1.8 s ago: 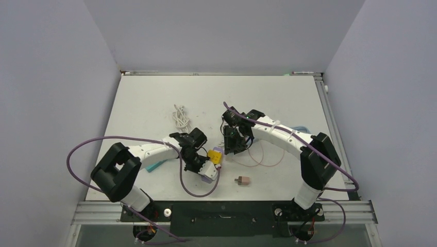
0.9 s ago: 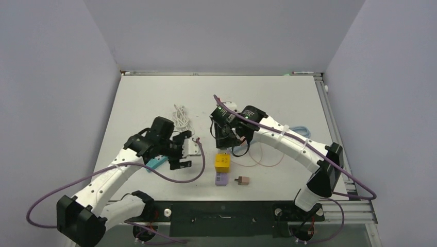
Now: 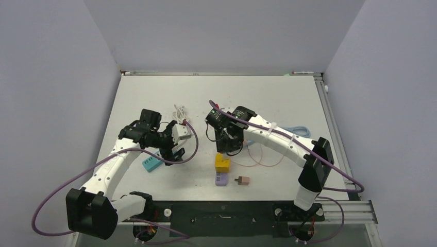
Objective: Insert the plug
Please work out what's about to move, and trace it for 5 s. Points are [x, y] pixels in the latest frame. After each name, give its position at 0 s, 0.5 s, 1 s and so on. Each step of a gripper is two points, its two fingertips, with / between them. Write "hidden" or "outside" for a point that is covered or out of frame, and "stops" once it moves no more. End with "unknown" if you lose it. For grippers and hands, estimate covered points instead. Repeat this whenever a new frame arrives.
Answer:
robot's right gripper: [223, 152]/[230, 151] [223, 156]/[231, 155] [222, 155]/[229, 155] [220, 156]/[227, 156] [222, 155]/[229, 156] [222, 156]/[229, 156] [221, 157]/[228, 156] [221, 159]/[228, 159] [221, 162]/[228, 161] [214, 165]/[235, 161] [213, 161]/[234, 156]

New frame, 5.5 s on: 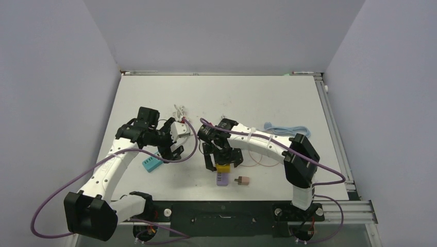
yellow cube socket: [223, 164] [221, 164] [215, 162] stops
robot's left gripper: [176, 138]/[181, 158] [175, 139]/[181, 158] [175, 139]/[180, 158] [176, 137]/[181, 157] [196, 132]/[201, 151] [207, 133]/[212, 151] [207, 136]/[212, 154] [209, 135]/[214, 154] [212, 136]/[215, 155] stops
robot's right gripper: [214, 170]/[235, 166] [210, 167]/[229, 164] [201, 158]/[222, 155] [204, 145]/[223, 143] [218, 147]/[226, 147] [217, 146]/[228, 146] [217, 147]/[229, 148] [215, 149]/[227, 150] stops

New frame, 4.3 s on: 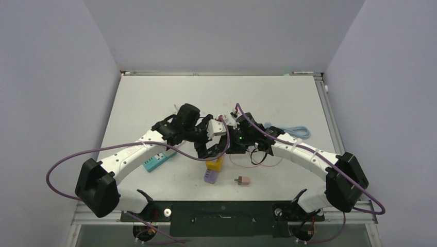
purple power strip: [215, 165] [215, 165] [215, 165] [215, 165] [215, 165] [214, 166] hidden hidden hidden hidden [218, 126]
yellow cube socket: [214, 162] [214, 162] [214, 162] [214, 162] [214, 162] [214, 161] [213, 161] [213, 151] hidden hidden [218, 121]
light blue plug: [214, 156] [214, 156] [214, 156] [214, 156] [214, 156] hidden hidden hidden hidden hidden [218, 113]
robot's left gripper: [213, 135]/[216, 155] [214, 134]/[217, 155] [215, 134]/[218, 156] [213, 133]/[216, 154] [189, 132]/[196, 151] [173, 124]/[185, 141] [162, 120]/[177, 134] [158, 116]/[173, 130] [156, 117]/[171, 130] [155, 120]/[170, 132] [155, 120]/[170, 133]
robot's right gripper: [216, 152]/[226, 152] [217, 151]/[227, 152] [217, 152]/[226, 152] [216, 151]/[231, 152] [219, 149]/[237, 149] [209, 179]/[226, 169] [209, 183]/[226, 173] [205, 172]/[223, 162] [204, 147]/[222, 139] [201, 140]/[218, 132] [229, 167]/[247, 159]

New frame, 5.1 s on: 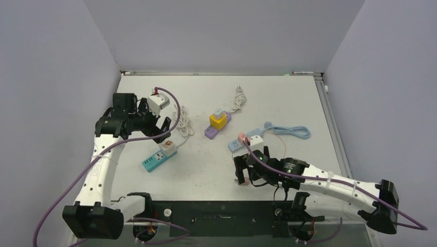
pinkish brown plug: [243, 181] [243, 181] [243, 181] [242, 182] hidden [223, 166] [201, 154] [194, 155] [199, 157] [206, 157] [210, 155]
teal power strip: [160, 158] [160, 158] [160, 158] [160, 158] [160, 158] [160, 158] [160, 158] [160, 158] [160, 158] [164, 157] [171, 155]
white cube socket: [168, 147] [168, 147] [168, 147] [168, 147] [168, 147] [168, 147] [168, 147] [168, 147] [168, 147] [172, 145] [180, 143]
robot's left gripper: [155, 121]/[170, 134] [155, 121]/[170, 135] [155, 121]/[170, 135] [155, 121]/[170, 135] [155, 123]/[169, 137] [159, 130]/[172, 145] [167, 133]/[175, 150] [157, 129]/[166, 144] [154, 137]/[162, 147] [161, 143]/[164, 146] [174, 146]/[176, 149]
robot's right gripper: [236, 174]/[255, 166] [236, 176]/[255, 170] [232, 182]/[251, 175] [230, 189]/[247, 181] [238, 184]/[245, 181] [217, 166]/[223, 163] [204, 167]/[208, 163] [195, 161]/[200, 156] [201, 163]/[206, 159] [206, 163]/[211, 159] [212, 158]/[217, 155]

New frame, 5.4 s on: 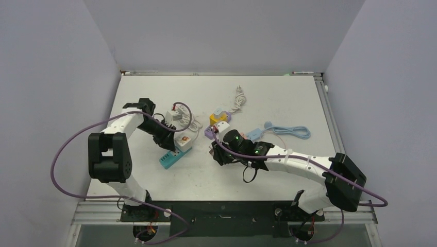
pinkish brown plug: [214, 151] [210, 148] [205, 148] [201, 149] hidden hidden hidden hidden hidden hidden hidden
robot's left gripper: [173, 146]/[175, 149] [157, 128]/[167, 135] [145, 124]/[159, 130] [156, 129]/[171, 135] [168, 128]/[181, 136] [171, 129]/[180, 135] [176, 130]/[182, 134] [179, 130]/[183, 133] [180, 129]/[184, 132] [180, 129]/[183, 131] [178, 133]/[182, 136]
robot's right gripper: [215, 157]/[220, 153] [210, 153]/[214, 148] [210, 152]/[214, 148] [203, 154]/[207, 149] [198, 153]/[202, 148] [197, 154]/[201, 149] [195, 154]/[199, 149] [196, 154]/[200, 150] [196, 154]/[200, 149] [195, 154]/[198, 149] [193, 157]/[196, 152]

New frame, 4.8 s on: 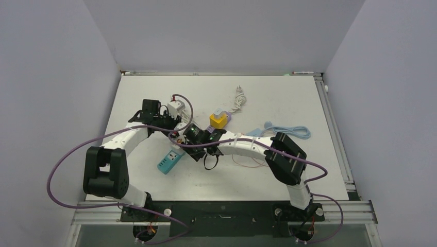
teal power strip: [173, 158] [175, 161] [180, 161] [184, 161] stops
white cube socket: [179, 144] [177, 146] [182, 146] [188, 145] stops
robot's left gripper: [180, 131]/[183, 134] [163, 130]/[174, 136] [161, 135]/[172, 141] [177, 138]/[186, 146] [174, 137]/[184, 145] [171, 138]/[181, 145] [171, 139]/[180, 146] [173, 138]/[182, 145] [174, 139]/[182, 145] [178, 138]/[186, 144] [183, 137]/[187, 141]
robot's right gripper: [193, 155]/[197, 150] [193, 157]/[196, 152] [199, 151]/[203, 147] [204, 162]/[208, 158] [207, 162]/[211, 158] [210, 172]/[218, 162] [211, 168]/[214, 164] [211, 152]/[214, 147] [211, 153]/[212, 147] stops

